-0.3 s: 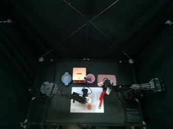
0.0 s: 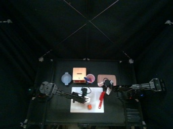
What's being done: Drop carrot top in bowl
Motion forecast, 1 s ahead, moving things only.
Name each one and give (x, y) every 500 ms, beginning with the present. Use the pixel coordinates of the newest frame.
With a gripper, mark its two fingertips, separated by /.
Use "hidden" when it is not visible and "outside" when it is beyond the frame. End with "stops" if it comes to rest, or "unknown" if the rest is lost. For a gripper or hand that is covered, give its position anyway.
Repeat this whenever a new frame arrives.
green toy carrot top: (86, 95) (79, 90) (67, 81)
robot's left gripper: (83, 98)/(88, 100) (76, 94)/(81, 96) (64, 84)/(70, 86)

